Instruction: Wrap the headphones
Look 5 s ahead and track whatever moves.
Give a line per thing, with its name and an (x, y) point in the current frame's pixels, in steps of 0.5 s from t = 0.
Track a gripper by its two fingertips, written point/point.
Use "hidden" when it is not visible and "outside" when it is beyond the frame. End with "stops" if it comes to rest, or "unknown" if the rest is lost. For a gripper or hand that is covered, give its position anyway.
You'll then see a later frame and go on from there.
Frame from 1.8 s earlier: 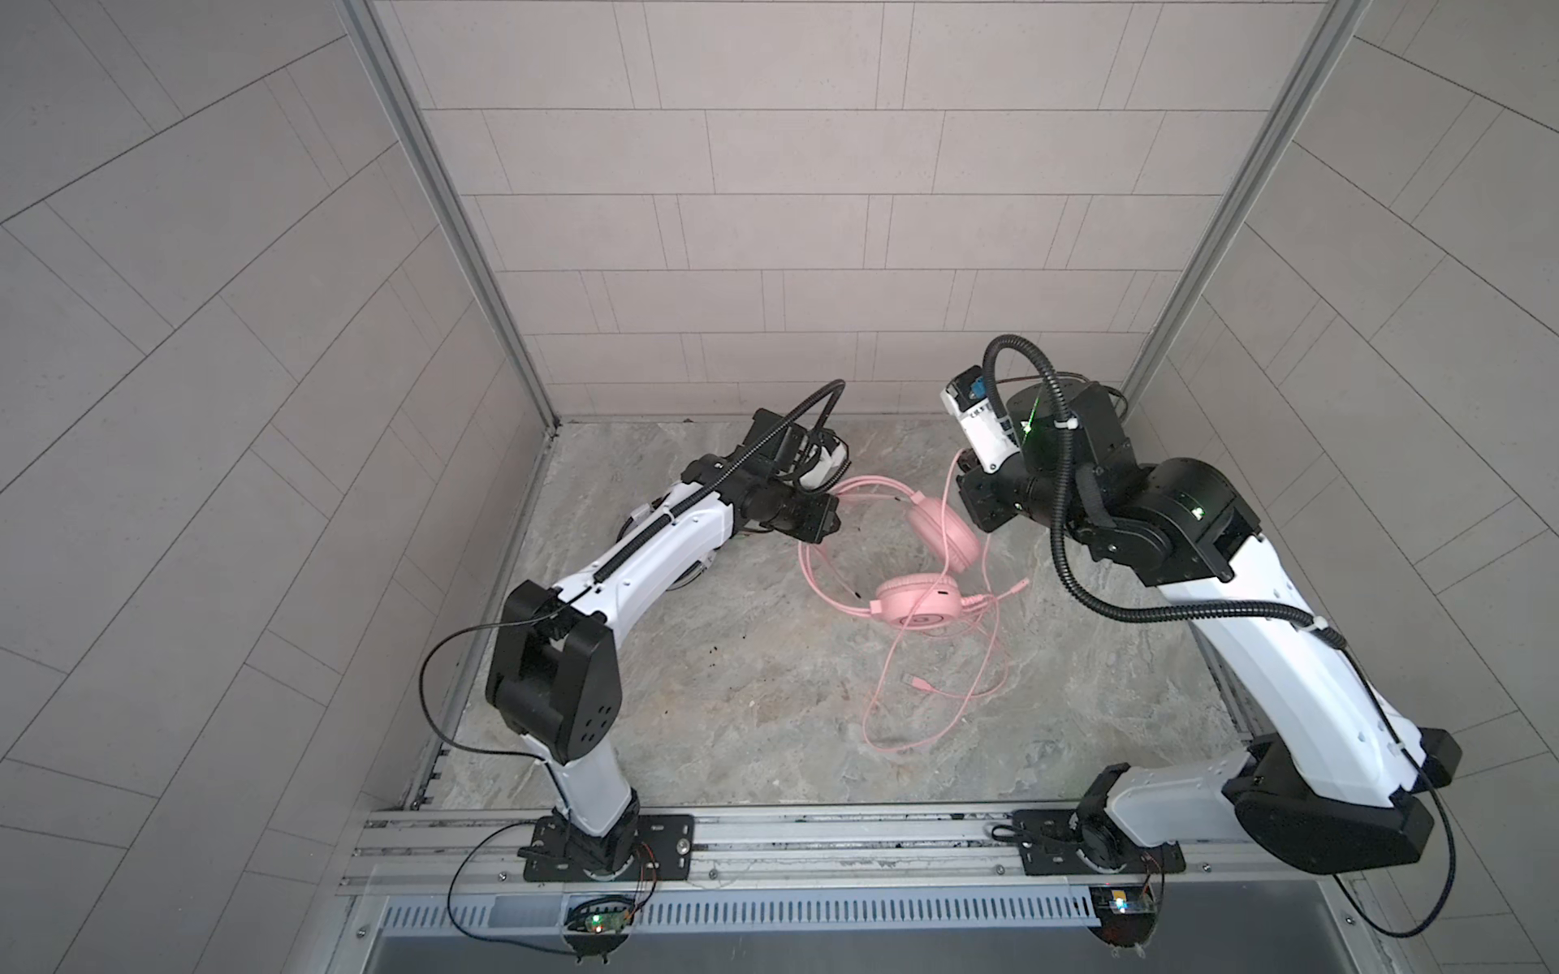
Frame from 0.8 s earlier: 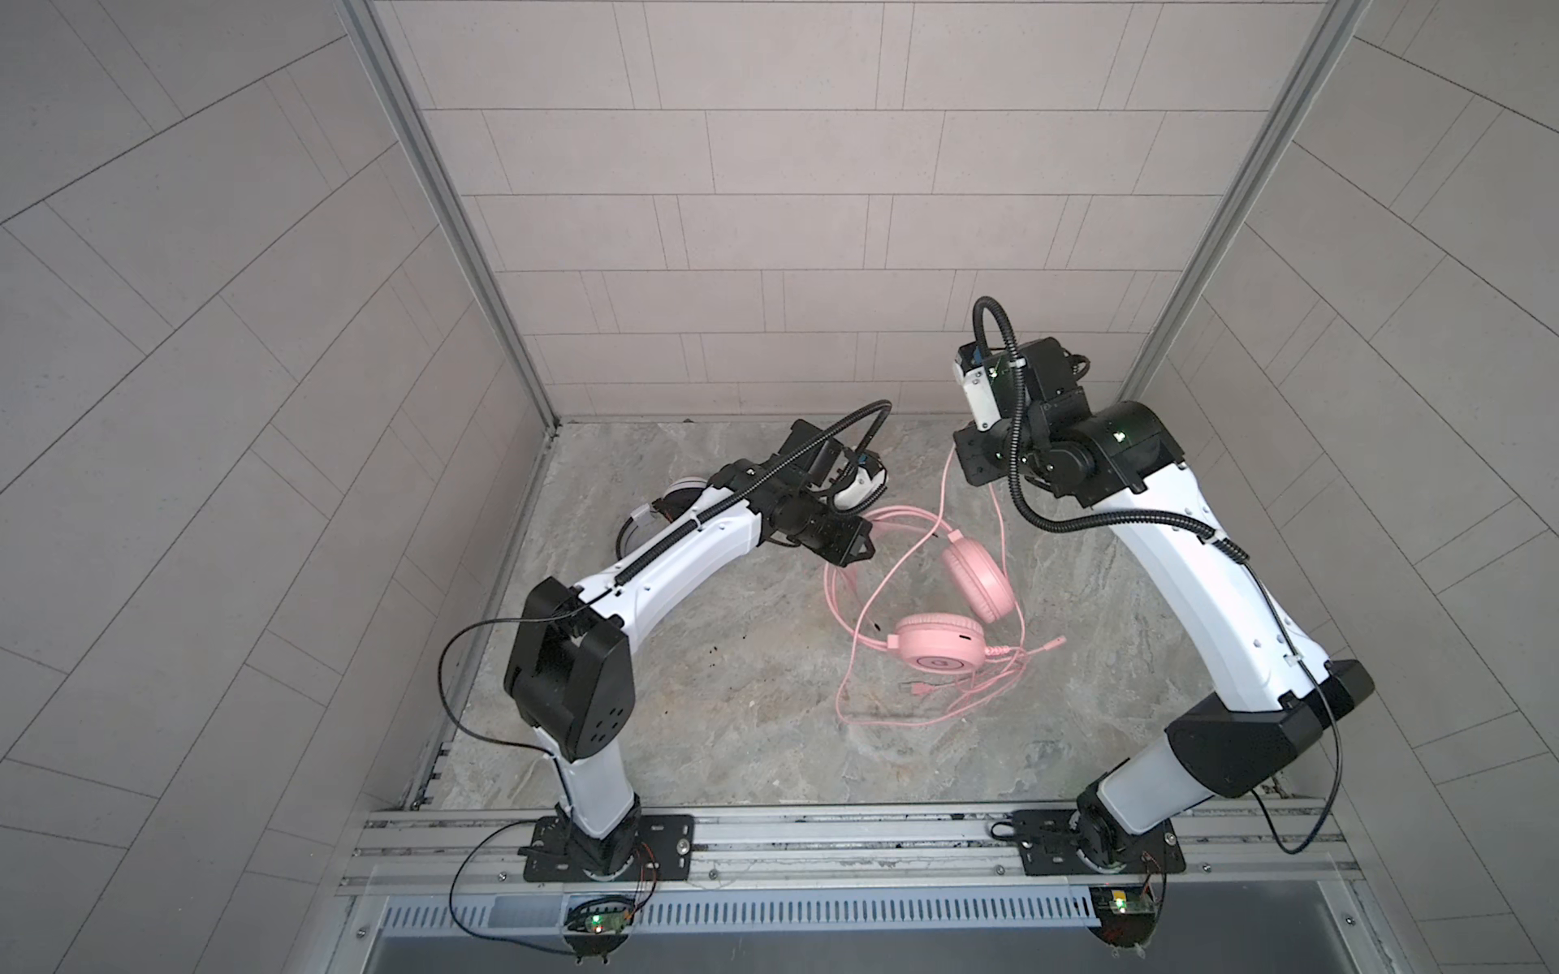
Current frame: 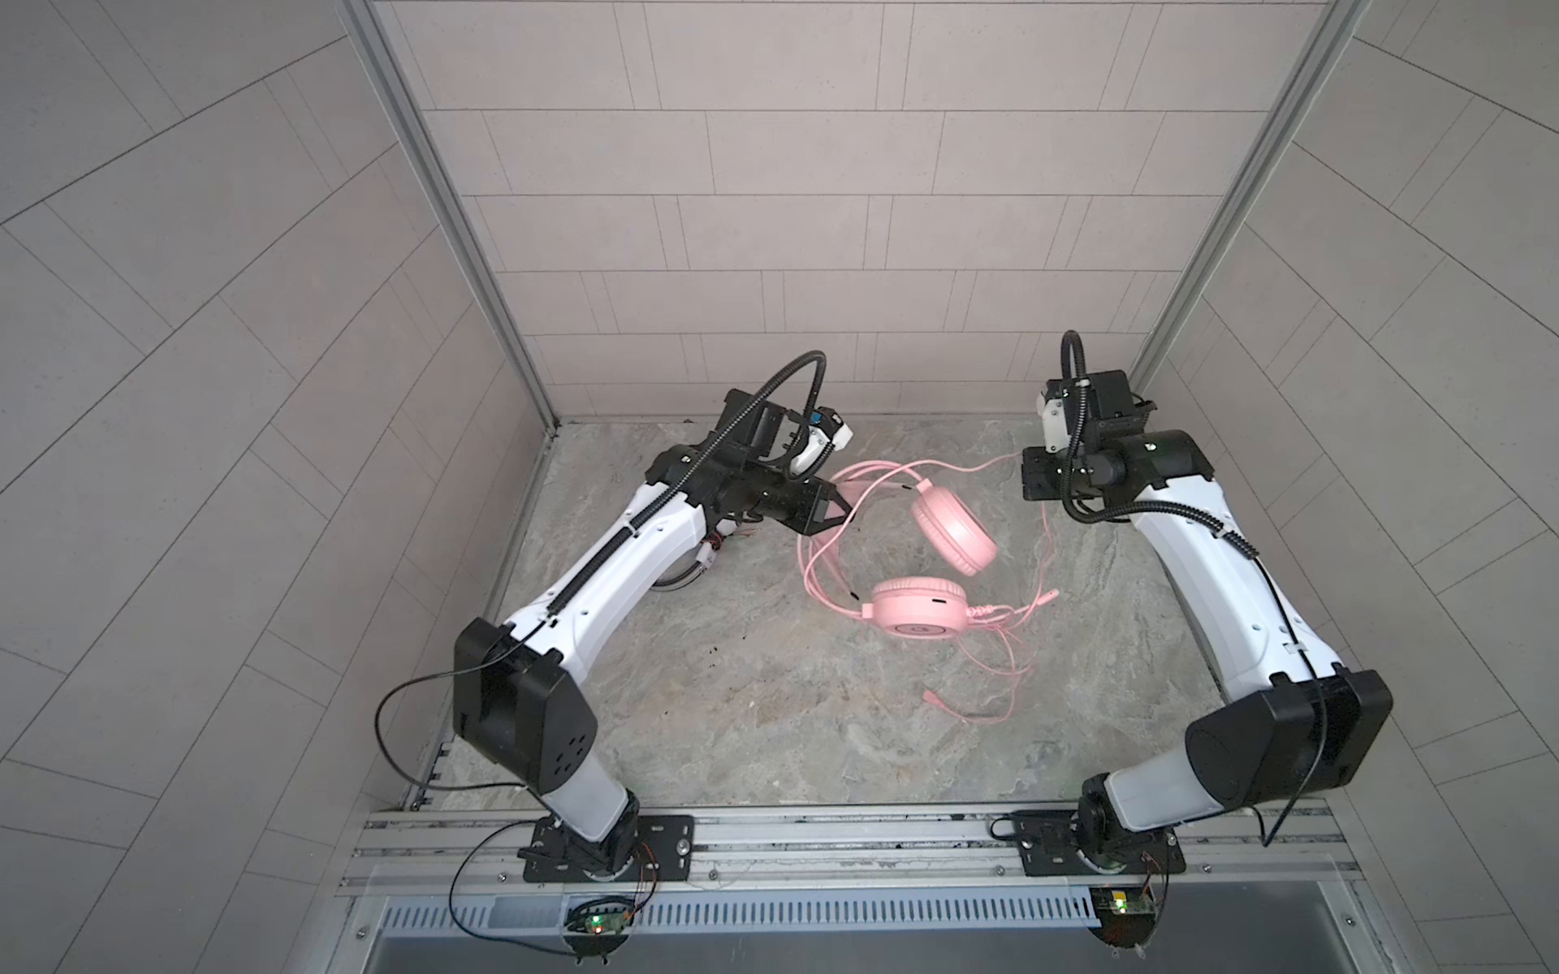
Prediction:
pink headphones with cable: (906, 553) (877, 528) (849, 454) (823, 387) (785, 353) (768, 362) (830, 440) (875, 529) (889, 568) (905, 602) (904, 593)
left gripper: (850, 514)/(840, 506) (823, 487)/(814, 489) (790, 432)/(782, 438) (770, 385)/(763, 394) (721, 375)/(710, 376) (705, 395)/(692, 391) (772, 448)/(760, 441) (819, 509)/(809, 500) (821, 533)/(811, 523) (845, 549)/(835, 540) (852, 534)/(842, 529)
right gripper: (1023, 460)/(1028, 468) (1013, 480)/(1018, 487) (987, 496)/(992, 504) (938, 521)/(943, 528) (916, 556)/(922, 553) (895, 571)/(903, 564) (901, 559)/(908, 553) (937, 529)/(944, 524) (968, 512)/(975, 509) (962, 506)/(967, 502) (948, 509)/(953, 504)

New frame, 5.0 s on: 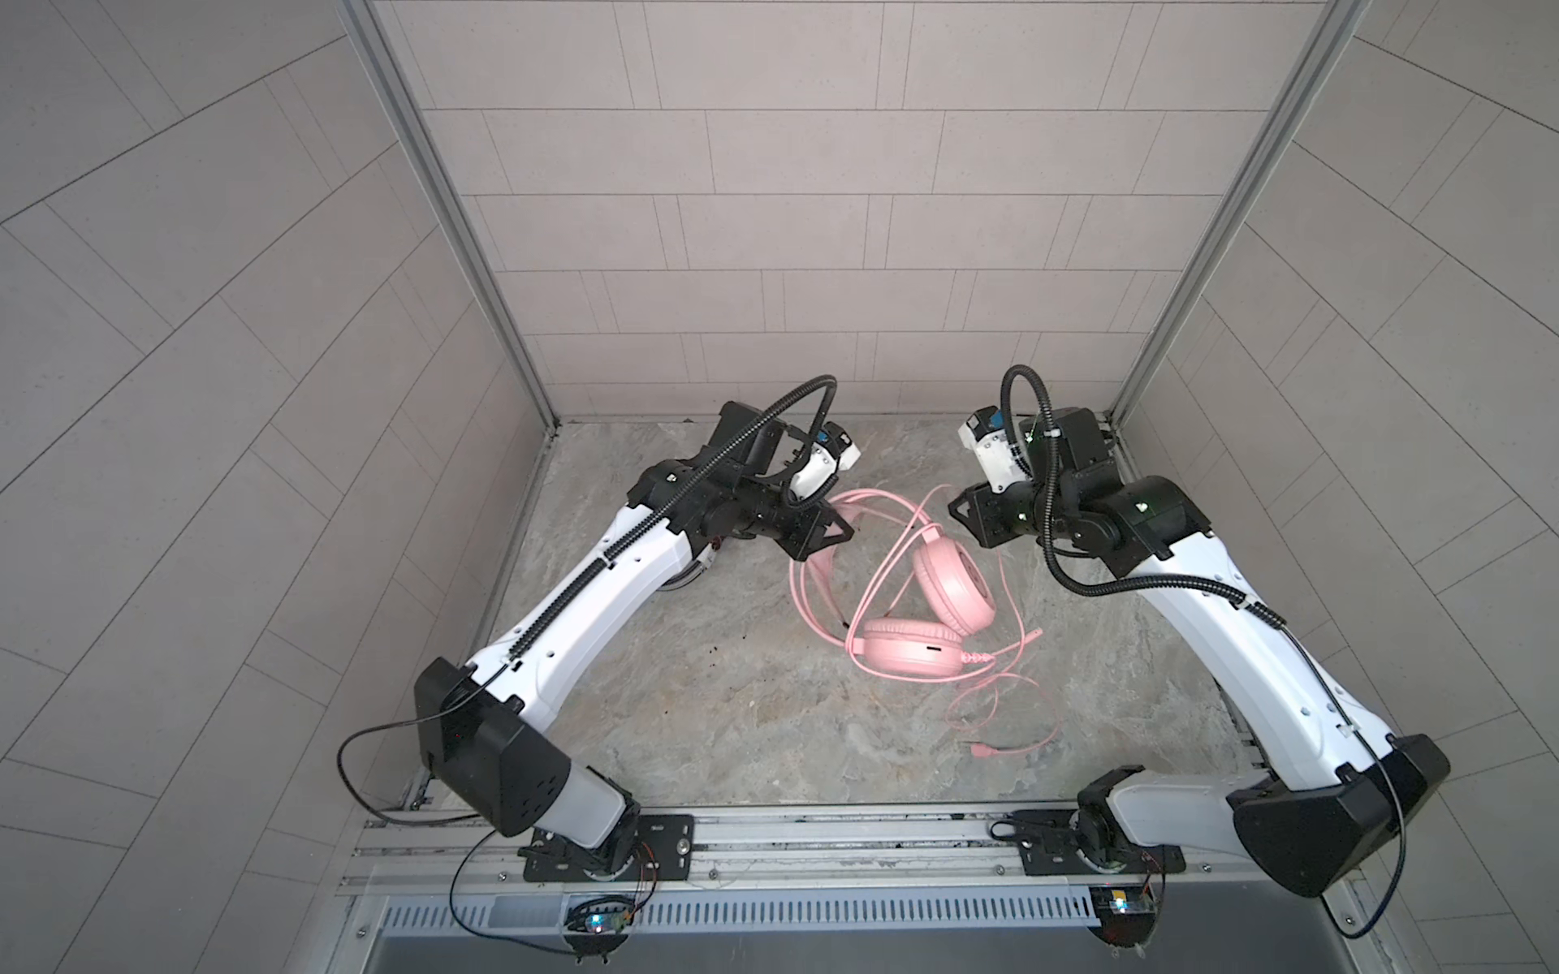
pink headphones with cable: (904, 592) (879, 541) (840, 466) (838, 444) (840, 432) (836, 437) (830, 437) (814, 449) (769, 497) (772, 522) (825, 553)
left gripper: (853, 533)/(843, 528) (823, 492)/(814, 492) (782, 454)/(772, 459) (782, 434)/(772, 441) (782, 431)/(772, 436) (778, 442)/(768, 446) (772, 444)/(762, 449) (752, 453)/(742, 457) (694, 479)/(682, 480) (705, 496)/(693, 494) (761, 508)/(749, 505)
right gripper: (948, 509)/(952, 504) (957, 514)/(962, 509) (976, 569)/(978, 562) (925, 591)/(928, 584) (832, 575)/(836, 568) (776, 560)/(781, 552) (774, 550)/(777, 542) (826, 532)/(829, 525) (1008, 493)/(1015, 485) (1012, 508)/(1017, 501) (914, 520)/(917, 513)

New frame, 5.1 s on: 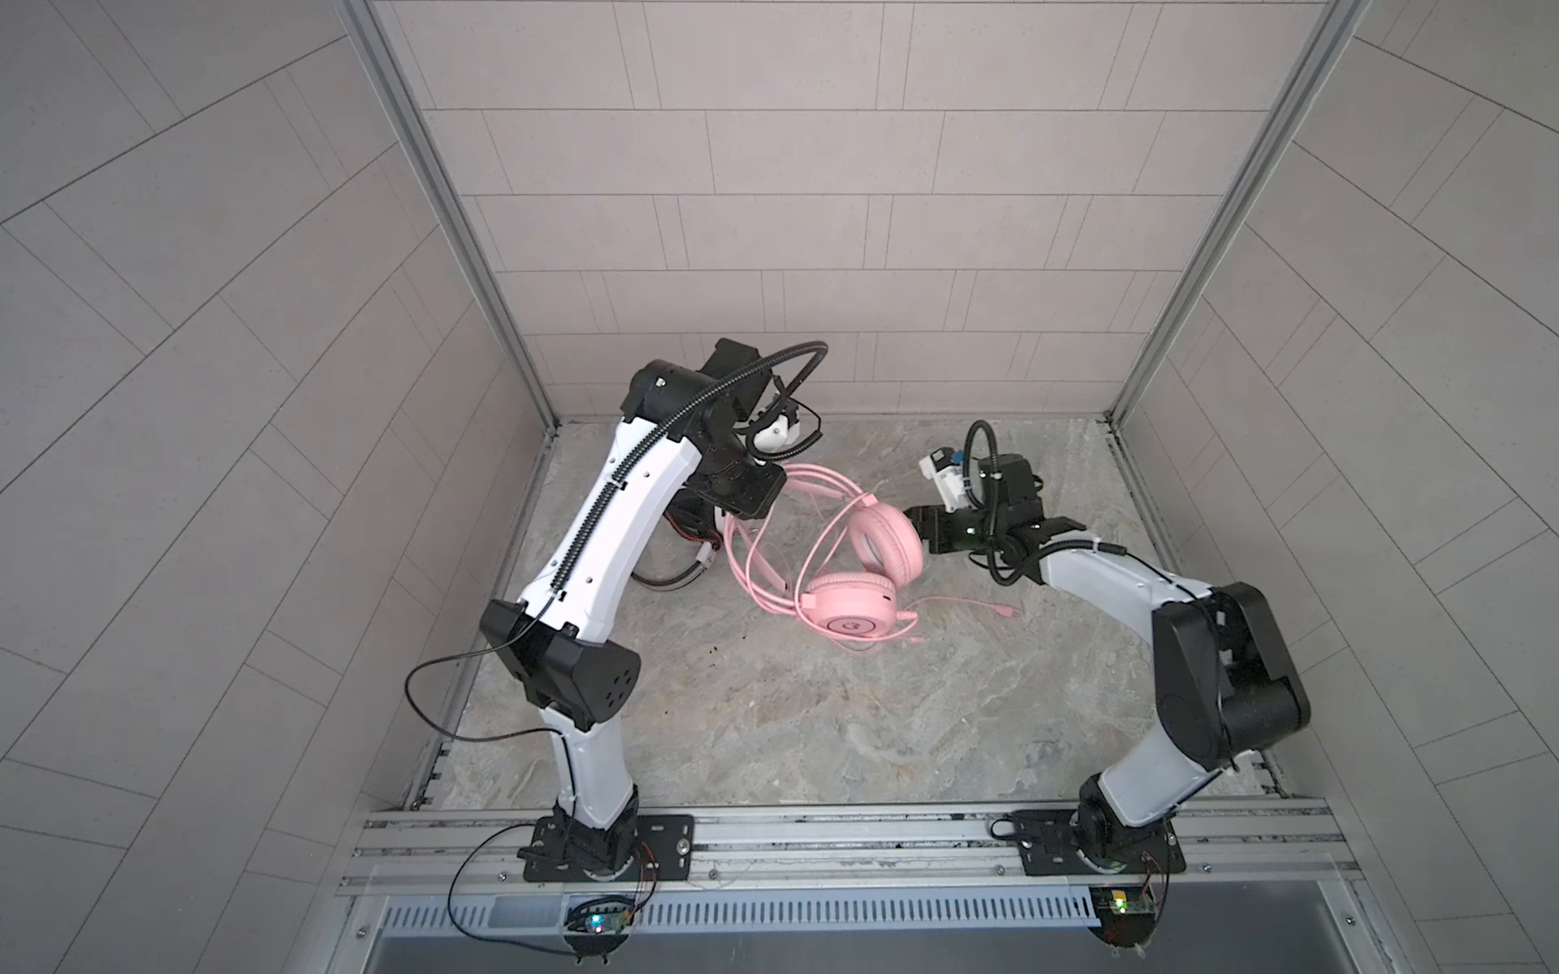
pink headphones with cable: (833, 558) (831, 560) (828, 570) (816, 565) (821, 562) (835, 558) (876, 481) (894, 455) (904, 424) (907, 372) (894, 319)
left gripper: (770, 509)/(758, 506) (763, 509)/(750, 506) (760, 519)/(748, 516) (748, 519)/(736, 516) (750, 519)/(738, 516) (772, 514)/(763, 511) (805, 441)/(795, 442) (821, 418)/(811, 421) (827, 391)/(818, 395) (825, 351)/(816, 359) (812, 314)/(802, 324)
right gripper: (899, 521)/(901, 514) (816, 548)/(818, 541) (804, 514)/(809, 509) (923, 412)/(928, 407) (960, 416)/(965, 412) (921, 470)/(926, 465) (852, 494)/(857, 489) (828, 507)/(833, 502) (814, 532)/(819, 527) (817, 556)/(822, 550) (828, 576)/(833, 568)

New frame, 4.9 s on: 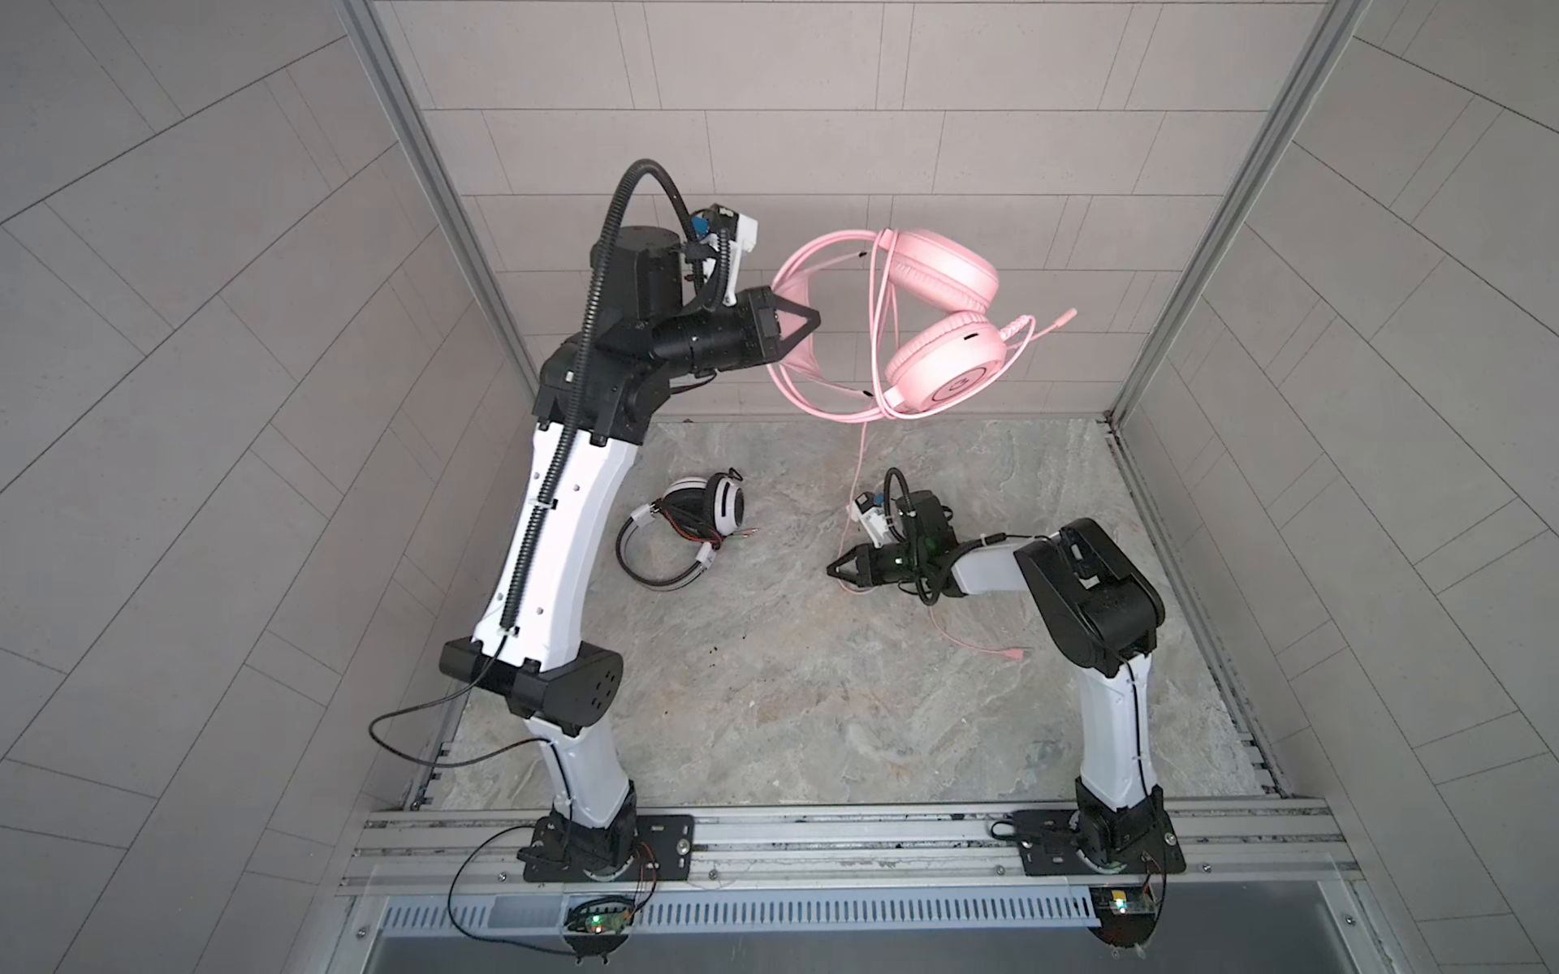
pink headphones with cable: (904, 324) (833, 290) (774, 308) (763, 364) (808, 454) (877, 549) (910, 585) (922, 541) (923, 507) (886, 440) (814, 333)
left gripper: (821, 317)/(811, 326) (754, 299)/(745, 307) (710, 334)/(700, 334) (712, 388)/(701, 384) (762, 459)/(751, 452) (825, 525)/(815, 515) (857, 540)/(848, 535) (863, 502)/(853, 502) (863, 473)/(853, 476) (829, 426)/(819, 432) (760, 346)/(752, 357)
right gripper: (823, 572)/(828, 565) (862, 598)/(867, 591) (906, 623)/(911, 615) (952, 601)/(958, 594) (995, 530)/(1002, 524) (1015, 452)/(1022, 447) (997, 450)/(1003, 445) (947, 491)/(952, 486) (901, 520)/(906, 516) (848, 562)/(853, 558) (842, 597)/(847, 592)

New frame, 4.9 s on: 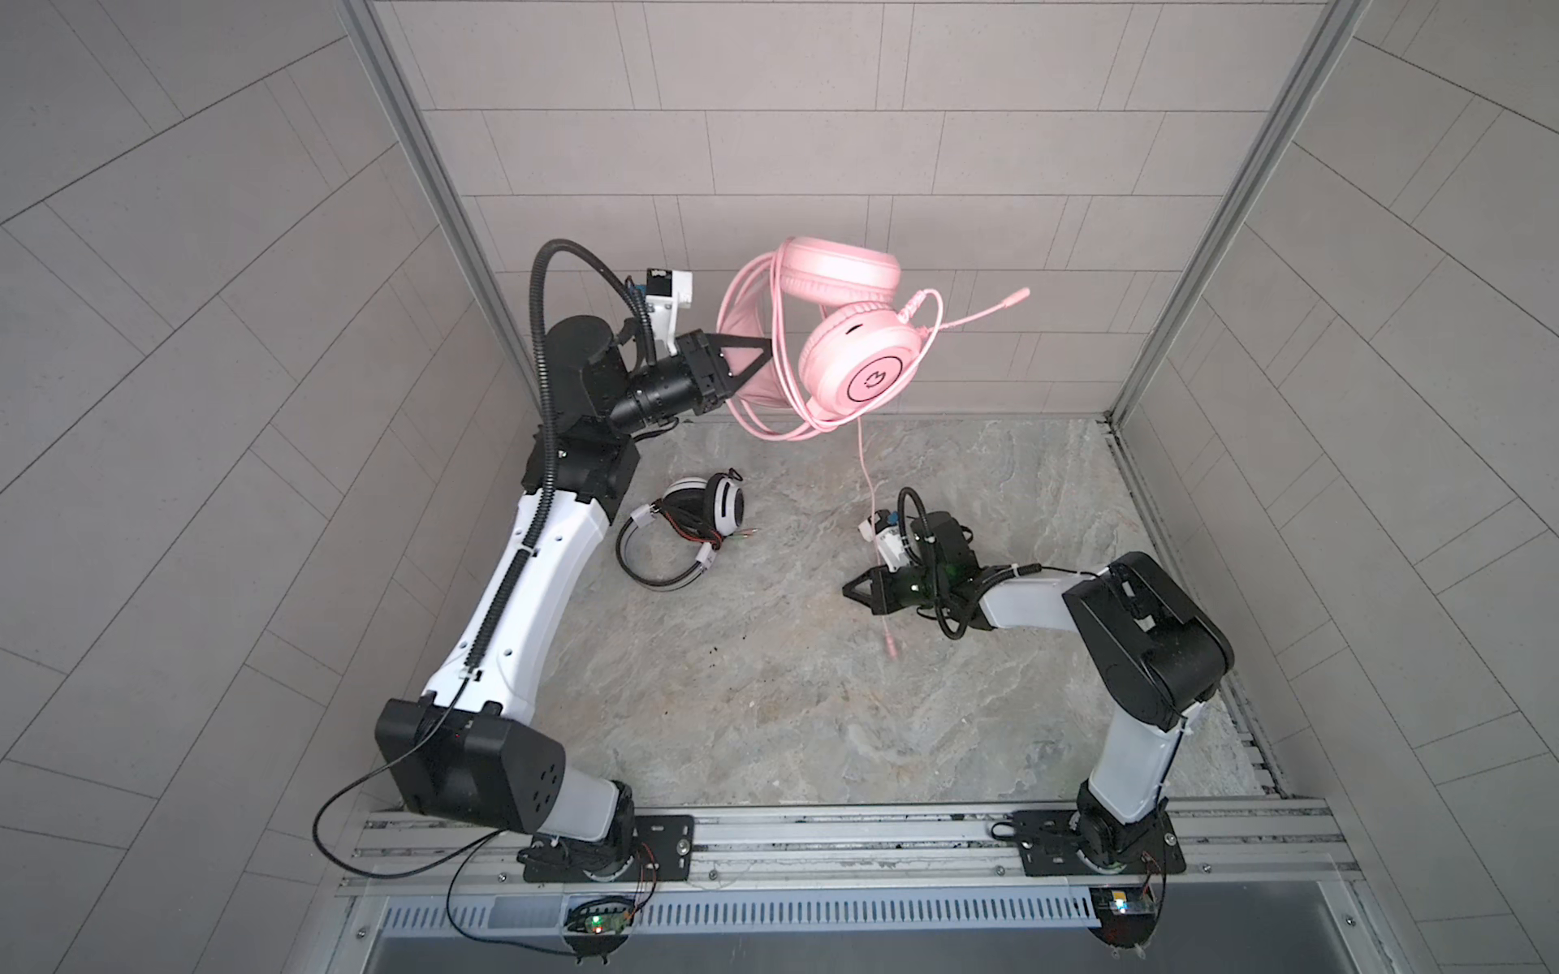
pink headphones with cable: (826, 338) (768, 313) (730, 329) (709, 355) (710, 396) (797, 488) (858, 541) (889, 575) (902, 604) (908, 607) (911, 583)
left gripper: (772, 346)/(765, 358) (712, 346)/(703, 354) (674, 372)/(663, 372) (658, 404)/(645, 399) (661, 435)/(649, 427) (746, 494)/(736, 485) (796, 527)/(786, 517) (831, 538)/(821, 532) (851, 553)/(841, 549) (856, 553)/(846, 552) (853, 533)/(843, 536)
right gripper: (840, 592)/(845, 587) (849, 620)/(854, 613) (880, 634)/(885, 627) (895, 626)/(902, 619) (912, 596)/(919, 589) (920, 553)/(928, 545) (923, 530)/(931, 523) (936, 508)/(944, 502) (944, 507)/(950, 501) (939, 527)/(944, 520) (925, 556)/(930, 549)

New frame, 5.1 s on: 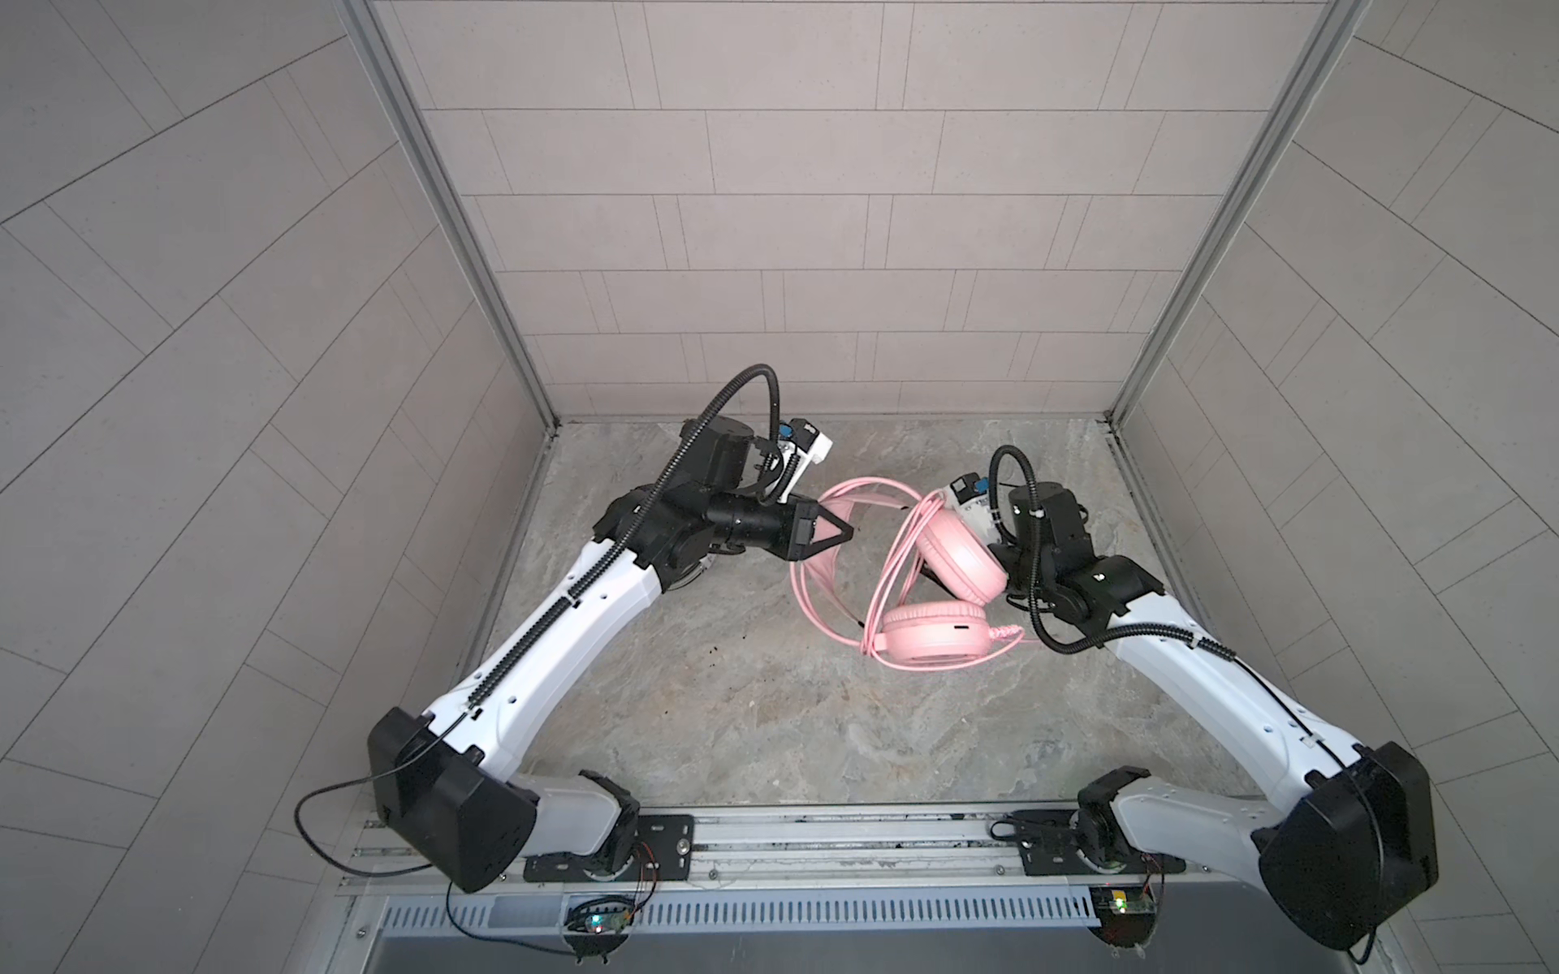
pink headphones with cable: (911, 580) (915, 522) (896, 517) (882, 510) (876, 511) (885, 520) (904, 529) (906, 534) (908, 537) (902, 544) (899, 553)
left gripper: (853, 531)/(843, 533) (851, 521)/(841, 525) (831, 534)/(822, 535) (822, 545)/(811, 542) (821, 555)/(809, 546) (834, 557)/(822, 546) (866, 556)/(854, 544) (885, 564)/(873, 554) (908, 576)/(892, 569) (917, 597)/(896, 588) (877, 599)/(867, 570)
right gripper: (923, 560)/(928, 553) (924, 593)/(929, 585) (914, 586)/(919, 578) (906, 571)/(912, 563) (911, 562)/(917, 555) (918, 575)/(923, 568) (945, 582)/(950, 575) (940, 586)/(946, 577) (943, 584)/(950, 574) (943, 582)/(950, 573) (967, 553)/(974, 541)

